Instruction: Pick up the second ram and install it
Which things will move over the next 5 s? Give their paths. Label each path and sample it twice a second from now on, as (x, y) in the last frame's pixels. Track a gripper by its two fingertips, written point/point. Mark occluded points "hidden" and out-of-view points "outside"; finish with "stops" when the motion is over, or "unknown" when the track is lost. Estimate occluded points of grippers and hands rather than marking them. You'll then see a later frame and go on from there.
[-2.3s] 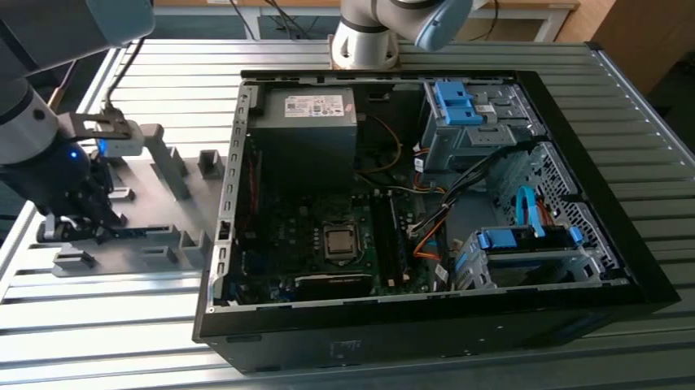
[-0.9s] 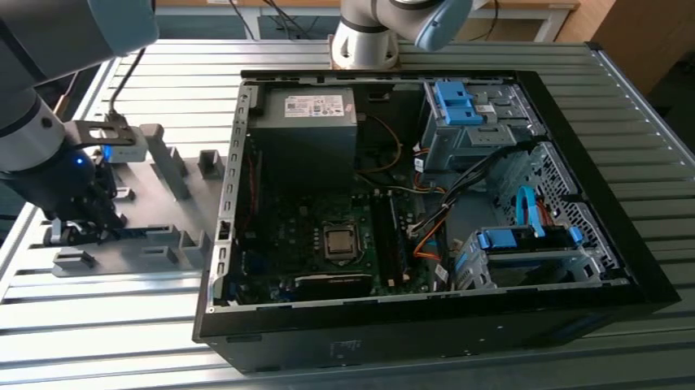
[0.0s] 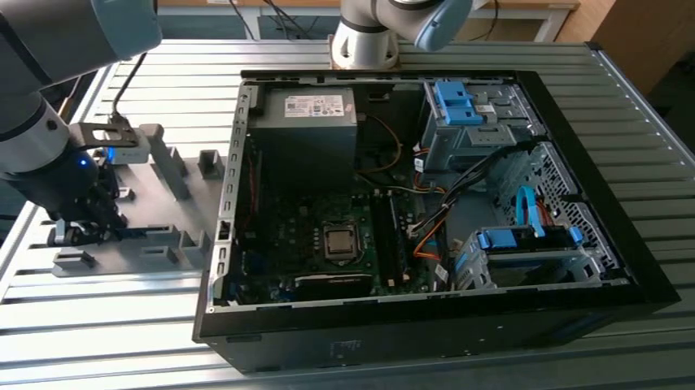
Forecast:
blue RAM stick: (118, 234) (118, 234) (118, 234) (118, 234) (118, 234) (118, 234) (118, 234) (118, 233) (113, 229) (110, 225) (108, 222)
gripper: (119, 228)/(115, 239) (120, 229)/(116, 240) (120, 230)/(117, 240) (119, 232)/(117, 238) (119, 232)/(117, 238) (119, 234)/(118, 236) (119, 234)/(118, 236) (118, 233)/(118, 236) (115, 230)/(115, 232) (112, 227)/(111, 229) (109, 223)/(108, 226)

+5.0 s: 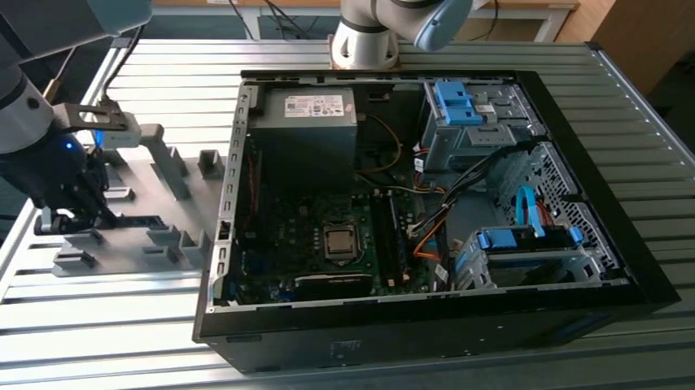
blue RAM stick: (108, 222) (106, 221) (105, 220) (104, 219) (103, 218) (100, 215) (97, 212) (92, 206) (87, 200) (81, 193) (76, 187)
gripper: (109, 223)/(108, 226) (106, 220)/(105, 223) (106, 220)/(105, 222) (106, 220)/(105, 222) (105, 219)/(104, 221) (103, 216)/(102, 219) (100, 213)/(99, 216) (96, 209)/(94, 211) (90, 203)/(89, 205) (83, 196)/(82, 198) (77, 189)/(76, 192)

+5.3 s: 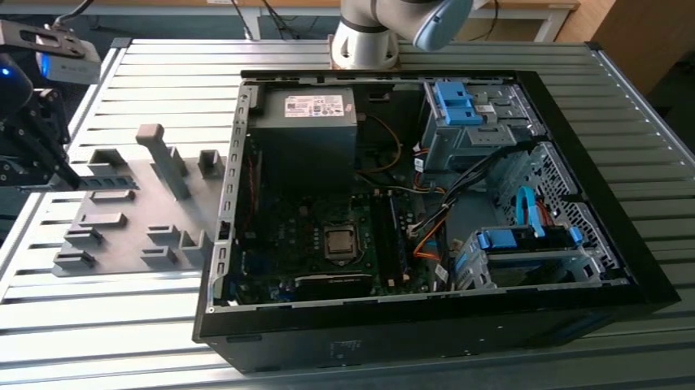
blue RAM stick: (73, 183) (71, 182) (70, 181) (68, 180) (65, 175) (58, 167) (45, 155) (36, 146) (30, 140) (24, 133) (18, 127)
gripper: (74, 186)/(73, 189) (72, 183)/(70, 186) (71, 183)/(70, 186) (71, 183)/(70, 186) (68, 180)/(67, 182) (60, 171)/(59, 174) (50, 161)/(49, 164) (41, 151)/(40, 154) (33, 142)/(31, 144) (25, 133)/(23, 136) (24, 132)/(22, 135)

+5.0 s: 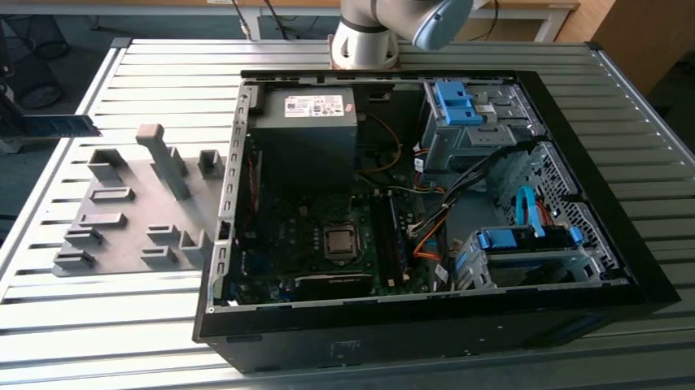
blue RAM stick: (18, 127) (22, 127) (26, 127) (30, 127) (40, 126) (51, 126) (62, 126) (73, 126) (84, 126) (96, 125) (109, 125)
gripper: (24, 132)/(22, 135) (24, 132)/(22, 135) (27, 132)/(25, 135) (34, 132)/(33, 135) (44, 132)/(42, 135) (54, 132)/(53, 134) (65, 131)/(64, 134) (77, 131)/(75, 134) (88, 131)/(87, 134) (99, 131)/(98, 134) (110, 131)/(109, 133)

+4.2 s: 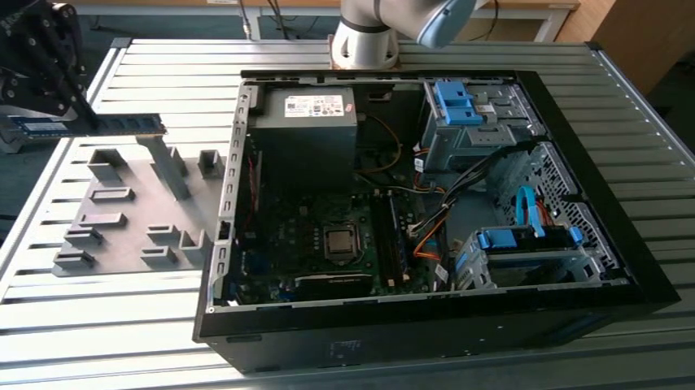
blue RAM stick: (89, 126) (101, 125) (113, 125) (124, 125) (134, 124) (153, 124) (162, 124) (171, 122) (180, 122) (191, 122) (208, 122)
gripper: (93, 131)/(91, 134) (104, 131)/(102, 134) (114, 131)/(113, 133) (125, 130)/(124, 133) (134, 130)/(133, 133) (153, 130)/(152, 133) (162, 130)/(161, 132) (171, 130)/(170, 132) (181, 129)/(180, 132) (192, 129)/(191, 132) (206, 129)/(205, 132)

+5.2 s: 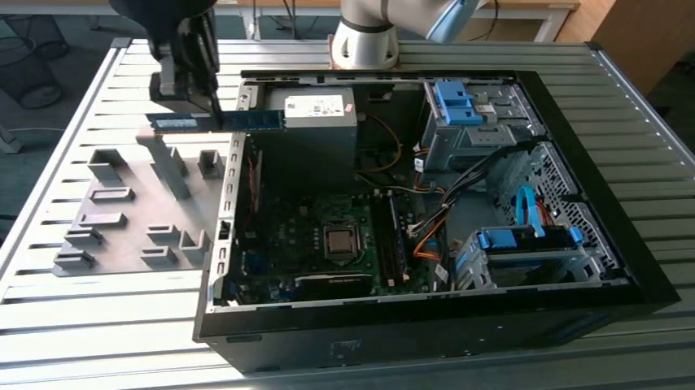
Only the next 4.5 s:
blue RAM stick: (216, 121) (231, 121) (248, 120) (267, 120) (286, 120) (305, 120) (324, 119) (343, 119) (355, 119) (366, 118)
gripper: (212, 129)/(212, 131) (229, 128)/(229, 131) (246, 128)/(246, 131) (264, 128)/(264, 130) (283, 127)/(283, 130) (302, 127)/(302, 130) (319, 127)/(320, 129) (337, 126)/(337, 129) (355, 126)/(355, 129) (360, 126)/(360, 128)

